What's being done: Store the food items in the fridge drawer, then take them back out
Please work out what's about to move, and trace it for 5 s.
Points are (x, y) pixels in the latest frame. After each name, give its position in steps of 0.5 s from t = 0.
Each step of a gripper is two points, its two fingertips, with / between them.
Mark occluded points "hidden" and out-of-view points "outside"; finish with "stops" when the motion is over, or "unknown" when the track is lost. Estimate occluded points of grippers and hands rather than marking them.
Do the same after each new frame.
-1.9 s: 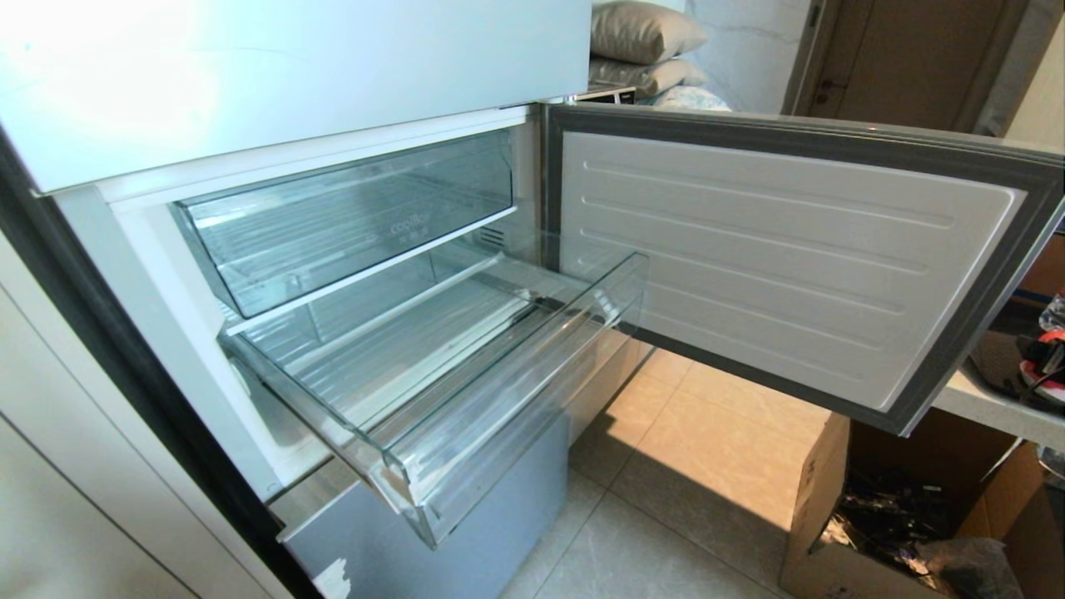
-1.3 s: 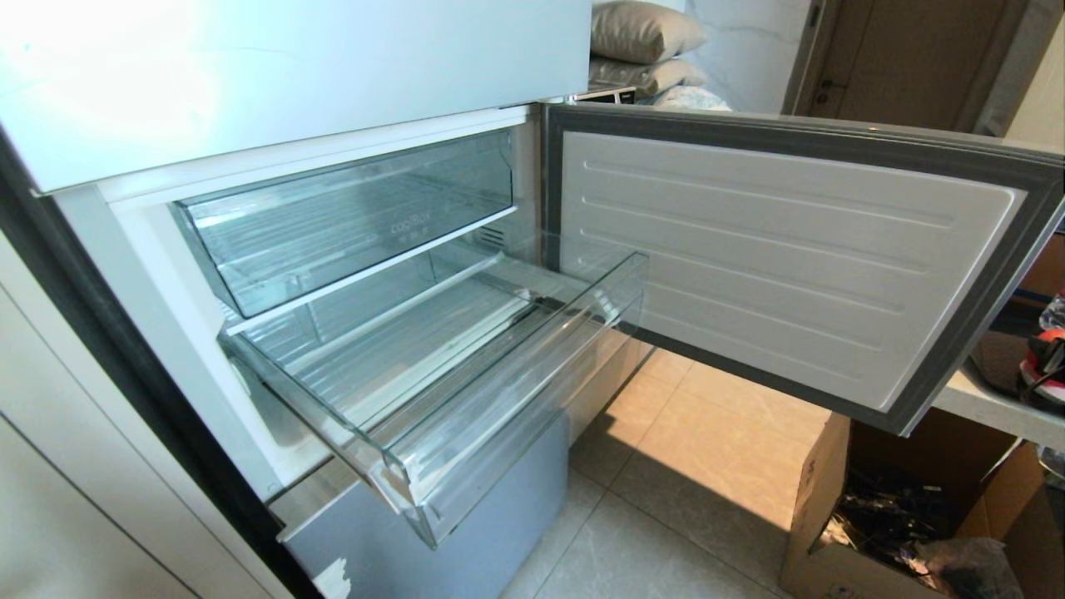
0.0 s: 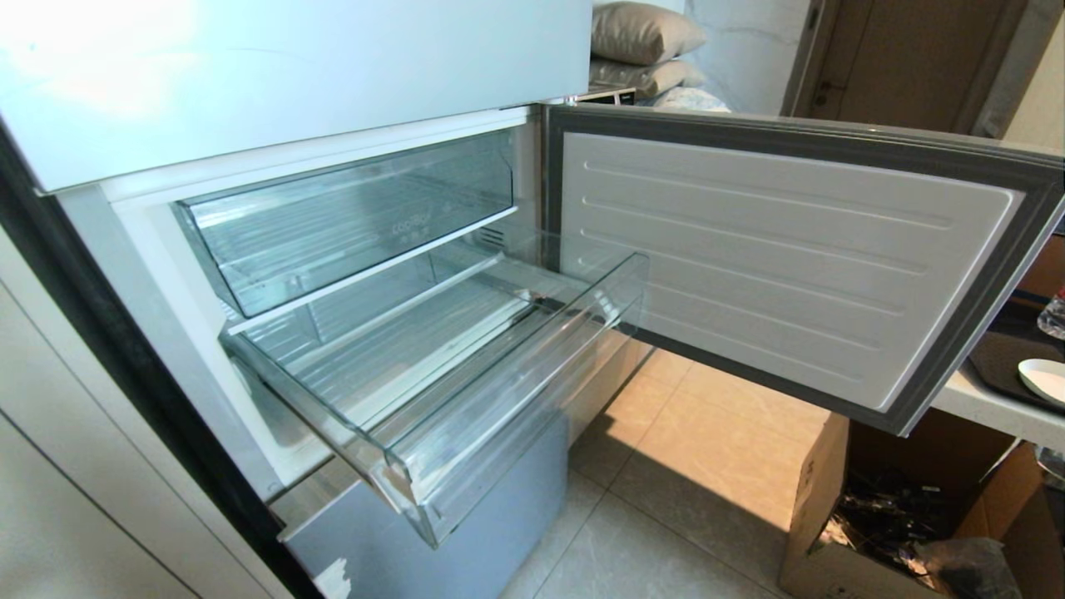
red apple: hidden hidden hidden hidden hidden hidden hidden hidden (960, 304) (912, 315) (856, 327)
black robot gripper: outside outside outside outside outside outside outside outside (914, 289)/(948, 280) (869, 301)/(901, 291) (817, 314)/(847, 304)

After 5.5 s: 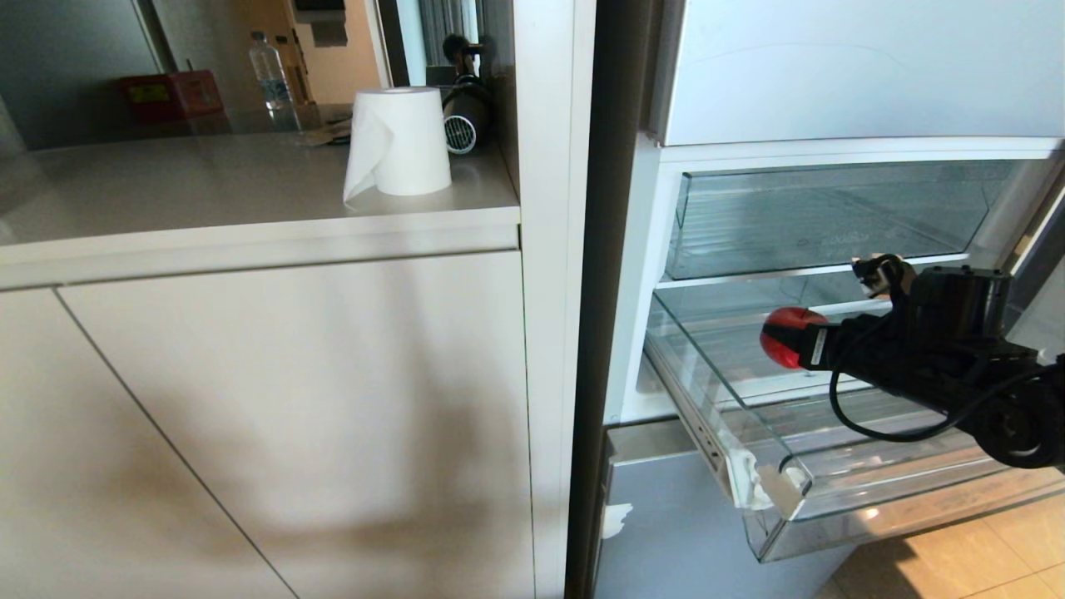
red apple: (797, 339) (793, 344) (789, 349) (793, 351) (797, 353) (794, 353) (791, 353) (683, 337) (556, 325) (419, 340) (363, 349)

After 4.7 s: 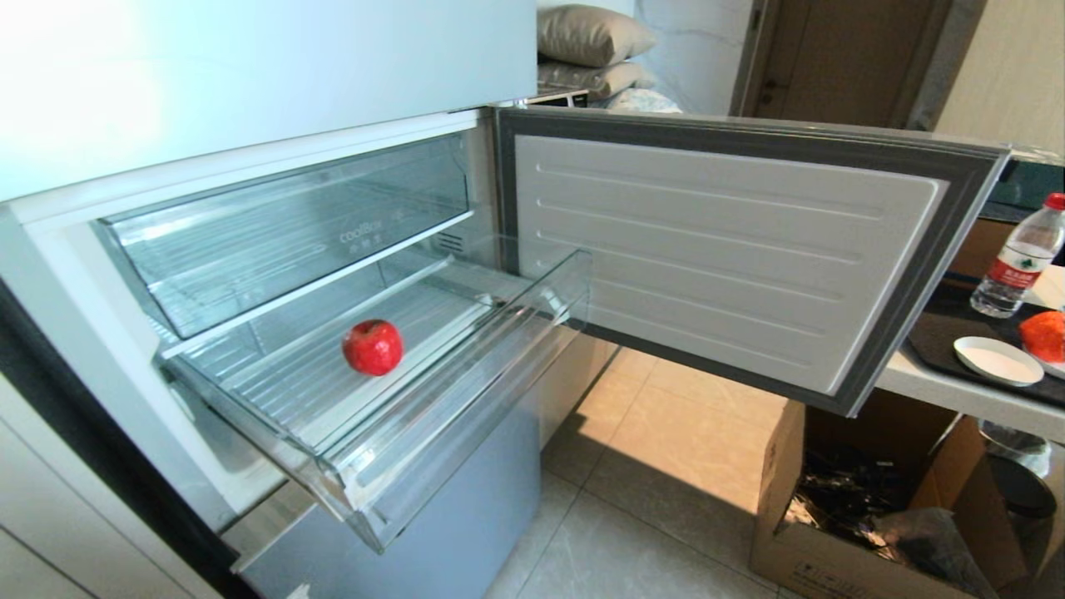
orange bell pepper: (1052, 336) (1033, 328) (1032, 328) (1032, 328) (1032, 328) (1032, 328) (1032, 328) (1032, 328) (1036, 329) stops

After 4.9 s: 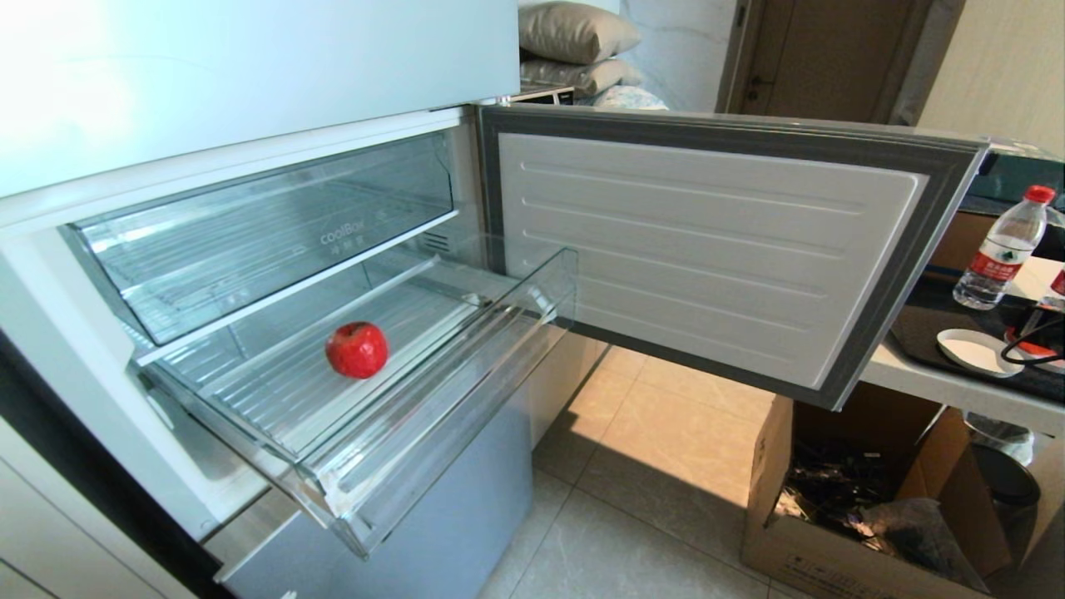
orange bell pepper: (1040, 329) (1043, 326) hidden hidden hidden (1025, 597) hidden hidden hidden hidden hidden

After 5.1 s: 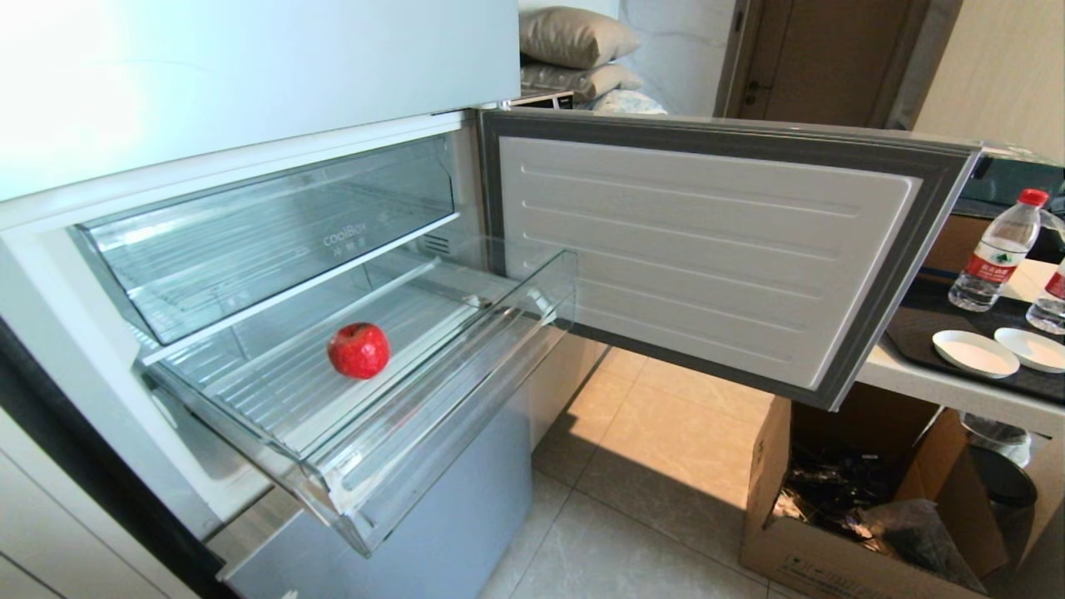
red apple: (358, 349) (358, 349) (358, 349) (358, 349) (358, 349) (441, 334) (534, 333) (632, 339) (730, 345) (756, 346) (756, 346)
orange bell pepper: hidden hidden hidden hidden hidden hidden hidden hidden (1062, 596) (1062, 432) (992, 315)
black robot gripper: outside outside outside outside outside outside outside outside outside (1042, 411)/(1063, 393) (955, 309)/(984, 297)

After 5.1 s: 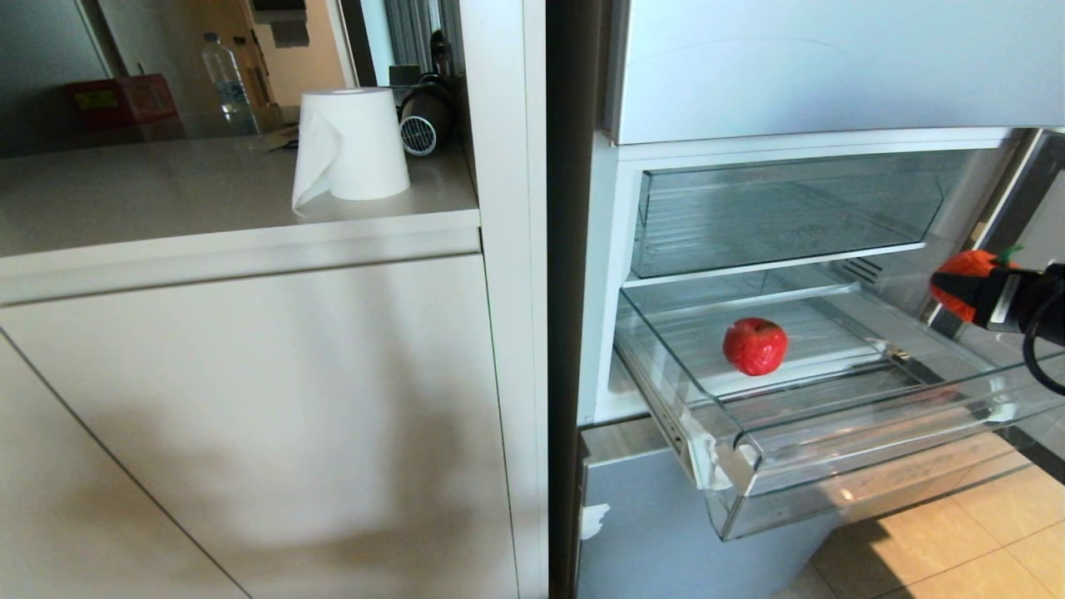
orange bell pepper: (972, 286) (901, 296) (841, 308) (813, 319) (807, 326) stops
black robot gripper: (930, 280)/(962, 270) (865, 292)/(892, 282) (809, 306)/(834, 296) (781, 315)/(806, 306) (773, 318)/(803, 307) (773, 314)/(808, 302) (800, 292)/(834, 282) (874, 298)/(910, 288) outside outside (1045, 519)/(1063, 511)

